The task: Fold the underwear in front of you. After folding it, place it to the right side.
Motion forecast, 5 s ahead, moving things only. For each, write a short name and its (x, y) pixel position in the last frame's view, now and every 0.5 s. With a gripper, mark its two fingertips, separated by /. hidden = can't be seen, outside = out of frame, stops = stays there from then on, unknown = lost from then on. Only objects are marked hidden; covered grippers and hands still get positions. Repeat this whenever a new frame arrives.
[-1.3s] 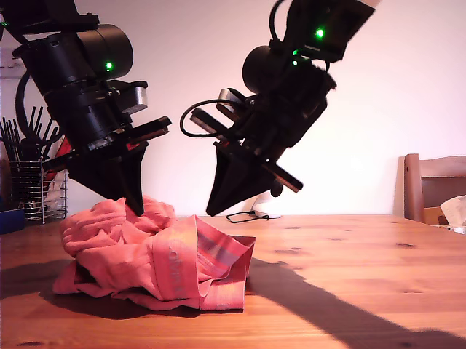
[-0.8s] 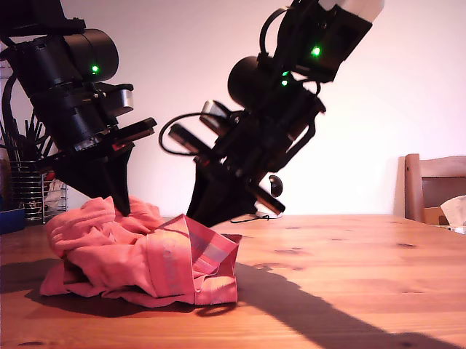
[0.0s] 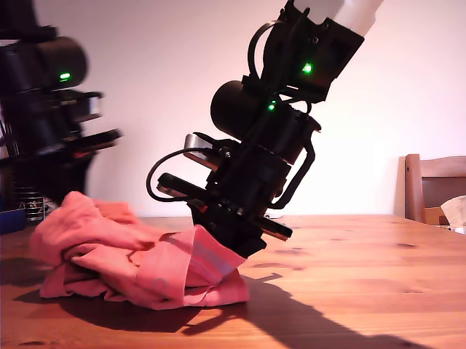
pink underwear: (136, 258) (135, 261) (132, 263) (126, 262) (122, 261) (120, 261) (121, 262) (125, 263) (143, 266) (194, 274) (240, 273)
robot's left gripper: (88, 220)/(89, 220) (46, 239)/(47, 239) (42, 224)/(43, 224) (19, 220)/(29, 221) (6, 215)/(29, 219) outside/(28, 221) (25, 227)/(60, 200) (84, 192)/(101, 168) (134, 208)/(135, 208) (163, 283)/(163, 283) (221, 278)/(222, 278)
robot's right gripper: (197, 291)/(197, 291) (204, 290)/(204, 290) (204, 290)/(204, 290) (204, 289)/(204, 289) (204, 289)/(205, 289) (201, 288)/(202, 288) (203, 289)/(204, 289) (202, 290)/(203, 291) (217, 295)/(218, 295) (279, 297)/(280, 297) (345, 285)/(346, 285)

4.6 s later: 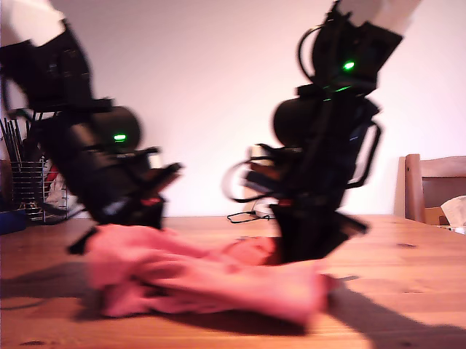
pink underwear: (206, 276) (249, 272) (266, 269) (266, 267) (290, 265) (349, 262) (398, 259) (401, 254) stops
robot's left gripper: (178, 285)/(178, 285) (222, 277)/(222, 277) (229, 271)/(230, 271) (225, 217)/(225, 217) (170, 211)/(170, 211) (158, 216)/(159, 216) (154, 220)/(154, 220) (156, 215)/(156, 215) (163, 159)/(164, 159) (148, 114)/(148, 113) (102, 59)/(102, 58)
robot's right gripper: (303, 294)/(303, 295) (336, 285)/(339, 285) (307, 268)/(331, 275) (275, 250)/(276, 250) (215, 253)/(216, 253) (272, 283)/(272, 284) (419, 281)/(420, 281) (410, 271)/(410, 271) (342, 147)/(342, 147) (270, 145)/(270, 146) (280, 87)/(280, 87)

